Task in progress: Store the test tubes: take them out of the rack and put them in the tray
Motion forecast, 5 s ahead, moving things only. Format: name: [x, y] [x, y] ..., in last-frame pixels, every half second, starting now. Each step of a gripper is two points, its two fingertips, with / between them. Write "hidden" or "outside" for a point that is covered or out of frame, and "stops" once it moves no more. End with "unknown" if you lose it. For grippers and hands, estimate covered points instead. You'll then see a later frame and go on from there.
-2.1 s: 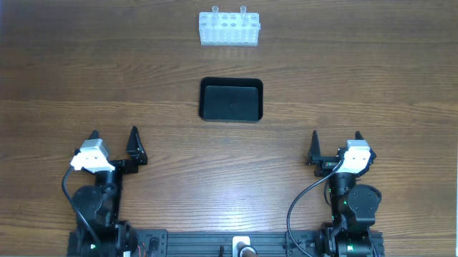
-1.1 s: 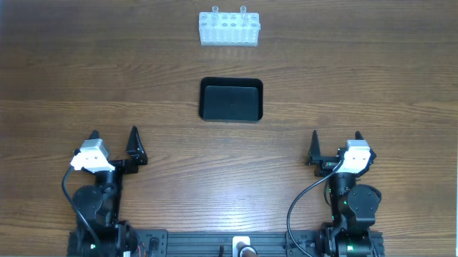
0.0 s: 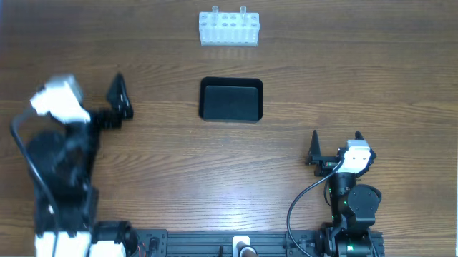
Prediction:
clear test tube: [215, 29] [215, 29] [215, 29] hidden hidden hidden hidden hidden hidden [209, 69] [214, 91]
left gripper: [72, 76]/[119, 73] outside outside outside outside [209, 11]/[221, 13] outside outside outside [205, 56]/[210, 56] [210, 79]/[215, 79]

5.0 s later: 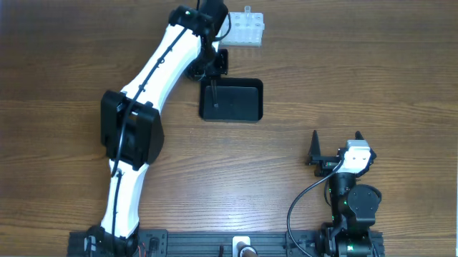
clear test tube: [214, 91] [213, 101] [213, 104] [213, 103] [212, 103] stops
clear test tube: hidden [220, 19] [220, 19] hidden hidden hidden hidden hidden hidden [212, 26] [212, 83]
left gripper: [210, 79]/[215, 79] [210, 87]/[215, 87] [210, 90]/[217, 90] [209, 53]/[227, 55] [210, 24]/[230, 26] [213, 13]/[226, 15] [215, 7]/[224, 8] outside outside outside [209, 67]/[215, 67]

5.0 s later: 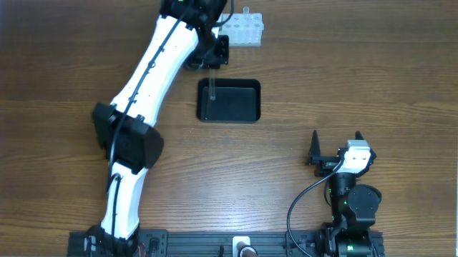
clear test tube: [212, 83] [215, 99] [217, 103] stops
left gripper: [209, 67]/[215, 67] [213, 83]/[218, 83] [214, 88]/[220, 88] [213, 86]/[223, 86] [204, 65]/[225, 67] [173, 25]/[213, 28] [134, 59]/[180, 61] [116, 87]/[159, 86] [97, 116]/[137, 112] [91, 129]/[131, 125] [91, 130]/[132, 126]

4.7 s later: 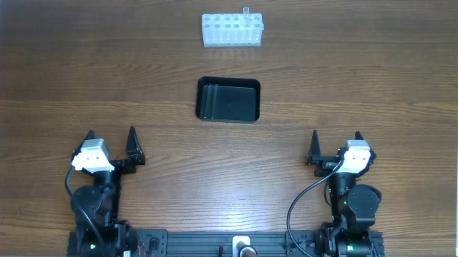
right gripper: [315, 130]/[358, 131] [315, 130]/[358, 131] [318, 126]/[362, 128] [348, 131]/[397, 133] [313, 43]/[364, 42] [249, 11]/[303, 9] [231, 14]/[275, 13] [234, 16]/[266, 15] [239, 17]/[259, 16] [243, 17]/[253, 17] [245, 18]/[252, 17]

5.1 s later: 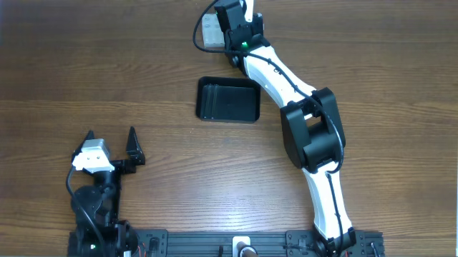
clear test tube: hidden hidden hidden hidden hidden hidden [234, 103] [235, 104] [239, 105] [244, 105] [250, 106]
right gripper: [245, 18]/[252, 17] [246, 14]/[253, 14] [248, 10]/[253, 10] [247, 13]/[253, 13] [242, 40]/[248, 41] [237, 68]/[243, 68] [233, 90]/[239, 91] [234, 90]/[240, 91] [234, 74]/[245, 75] [235, 47]/[253, 47] [236, 20]/[262, 18]

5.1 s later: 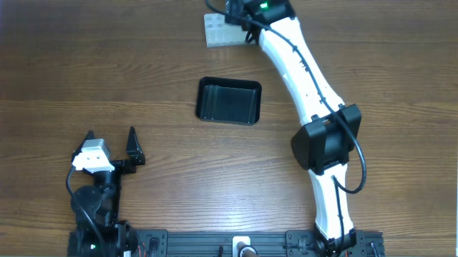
clear test tube: hidden hidden hidden hidden hidden hidden [244, 49] [242, 64] [239, 84] [236, 101] [234, 105]
right gripper: [236, 14]/[263, 13] [236, 8]/[263, 6] [240, 7]/[259, 6] [245, 9]/[254, 8] [246, 6]/[251, 6] [249, 3]/[255, 3] [243, 29]/[249, 29] [240, 51]/[245, 51] [237, 70]/[243, 70] [235, 86]/[240, 87] [234, 90]/[240, 91]

